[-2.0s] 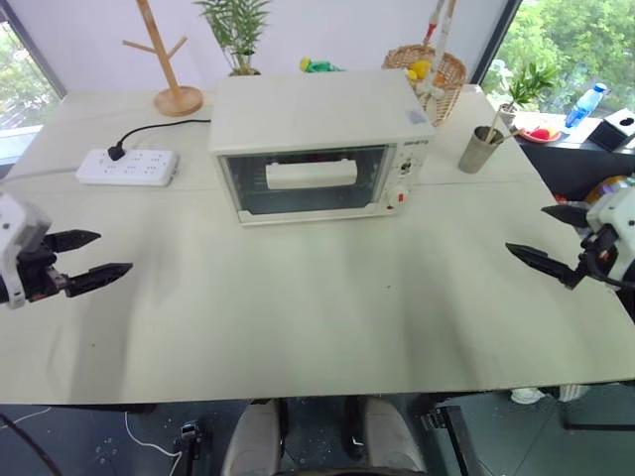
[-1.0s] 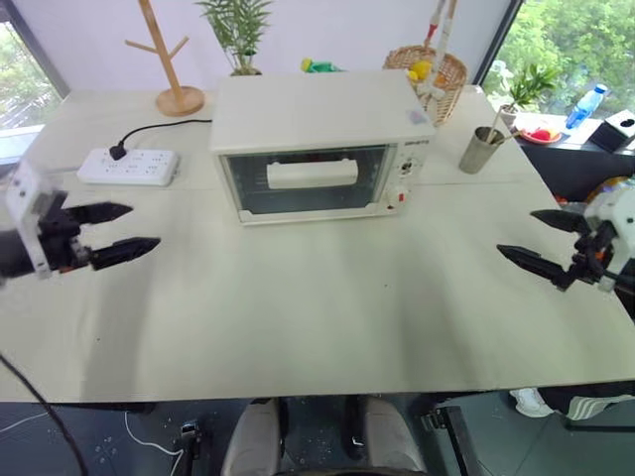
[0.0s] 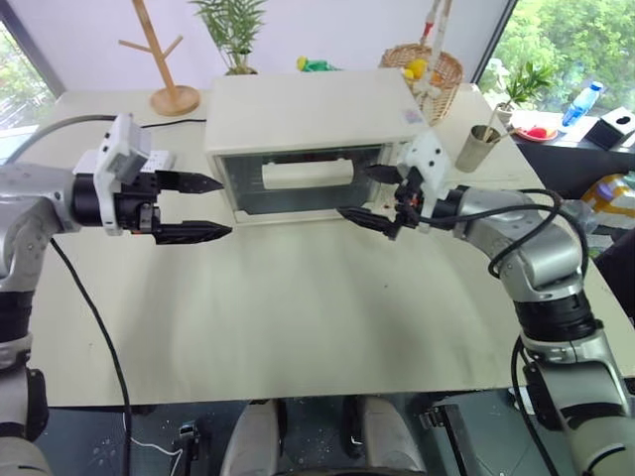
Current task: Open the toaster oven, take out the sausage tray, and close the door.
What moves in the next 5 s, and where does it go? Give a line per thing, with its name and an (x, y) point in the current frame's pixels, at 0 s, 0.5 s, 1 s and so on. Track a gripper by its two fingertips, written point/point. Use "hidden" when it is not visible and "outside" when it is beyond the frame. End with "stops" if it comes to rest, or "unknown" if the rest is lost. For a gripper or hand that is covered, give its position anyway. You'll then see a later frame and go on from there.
glass toaster oven door with white handle: (308, 183) (308, 183) (299, 198) (301, 208) (304, 221) (307, 240) (309, 255) stops
left gripper: (224, 186)/(233, 229) (221, 171)/(233, 213) (238, 146)/(251, 185) (255, 179)/(262, 192) (263, 207)/(269, 213) (269, 239)/(274, 244) (276, 262)/(280, 267) (250, 240)/(260, 258) (225, 219)/(241, 248) (208, 201)/(229, 236) (207, 191)/(230, 223)
right gripper: (361, 171)/(336, 209) (348, 175)/(320, 215) (343, 200)/(316, 243) (345, 217)/(317, 258) (368, 218)/(338, 259) (402, 215)/(372, 259) (429, 213)/(398, 259) (389, 203)/(365, 242) (349, 193)/(331, 225) (313, 178)/(301, 212) (289, 159)/(296, 195)

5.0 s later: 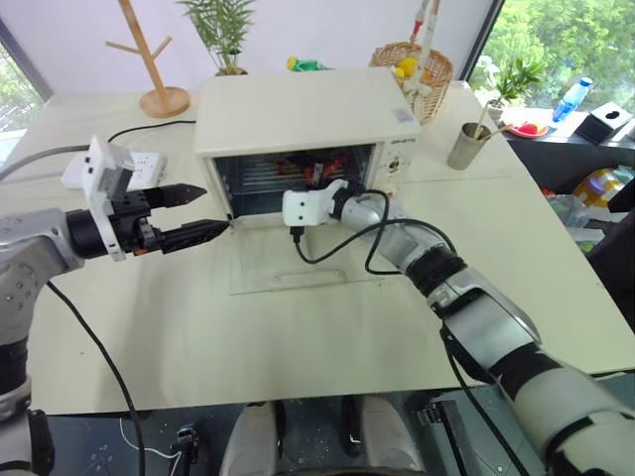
metal baking tray: (300, 165) (300, 165) (295, 166) (287, 166) (286, 168) (290, 181) (296, 197) (302, 214) (306, 232) (301, 253) (297, 252)
long red sausage: (311, 164) (311, 164) (305, 164) (299, 164) (298, 166) (301, 178) (304, 193) (308, 208) (305, 231) (305, 250) (301, 247)
short red sausage: (331, 169) (331, 169) (331, 167) (325, 165) (325, 166) (331, 177) (339, 192) (347, 206) (352, 221) (349, 235) (346, 233)
left gripper: (207, 191)/(230, 223) (211, 190)/(234, 222) (216, 193)/(239, 224) (222, 188)/(244, 219) (222, 178)/(244, 209) (227, 178)/(246, 208) (229, 177)/(247, 208) (231, 176)/(248, 207) (223, 193)/(238, 219) (200, 252)/(207, 266) (258, 264)/(250, 273)
right gripper: (289, 159)/(296, 195) (283, 158)/(291, 195) (286, 176)/(289, 181) (284, 176)/(287, 181) (284, 178)/(287, 183) (289, 192)/(292, 197) (297, 211)/(300, 217) (305, 230)/(308, 236) (312, 248)/(315, 252) (315, 265)/(317, 269) (311, 263)/(313, 267)

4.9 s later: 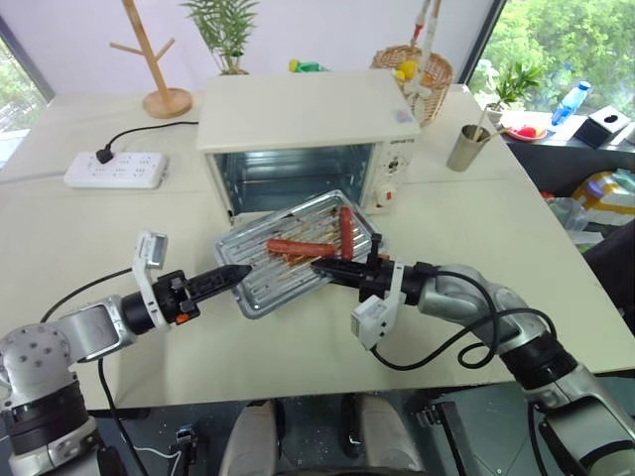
glass toaster oven door with white handle: (304, 255) (304, 255) (304, 255) (304, 255) (304, 255) (304, 255) (304, 255) (303, 244) (302, 192) (302, 181) (302, 181)
metal baking tray: (297, 252) (297, 252) (297, 246) (295, 250) (261, 263) (205, 282) (132, 299) (96, 295) (123, 291) (211, 291) (292, 280)
long red sausage: (301, 247) (303, 247) (300, 246) (301, 256) (269, 268) (219, 286) (156, 302) (120, 298) (146, 293) (221, 296) (294, 291)
short red sausage: (346, 233) (347, 233) (348, 229) (349, 232) (314, 240) (262, 247) (192, 251) (152, 246) (181, 248) (267, 267) (341, 280)
left gripper: (252, 267)/(244, 275) (283, 254)/(272, 264) (276, 264)/(273, 267) (277, 267)/(274, 270) (246, 285)/(243, 289) (196, 309)/(194, 314) (136, 331)/(135, 336) (100, 329)/(100, 333) (123, 320)/(122, 325) (191, 311)/(188, 315) (263, 291)/(260, 294)
right gripper: (311, 263)/(313, 267) (311, 263)/(313, 267) (311, 258)/(313, 262) (311, 246)/(320, 286) (362, 245)/(361, 282) (408, 236)/(398, 271) (414, 236)/(405, 259) (385, 247)/(387, 251) (383, 199)/(385, 204) (396, 227)/(383, 268) (417, 262)/(395, 313)

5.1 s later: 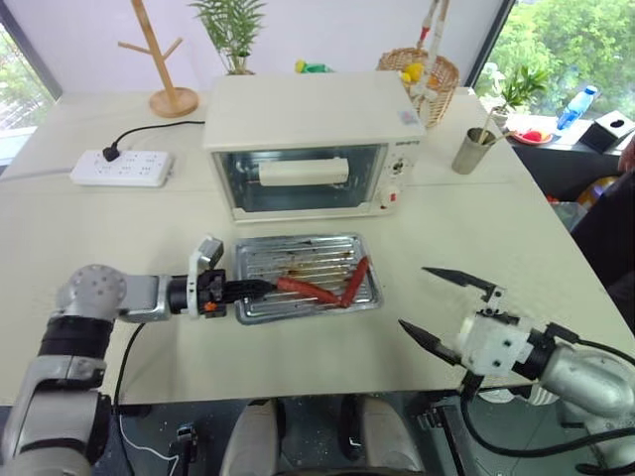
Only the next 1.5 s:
left gripper: (277, 287)/(274, 289) (282, 280)/(279, 283) (285, 270)/(274, 277) (192, 280)/(209, 297)
right gripper: (422, 268)/(398, 319) (429, 286)/(402, 333) (421, 276)/(394, 323) (418, 269)/(393, 314)

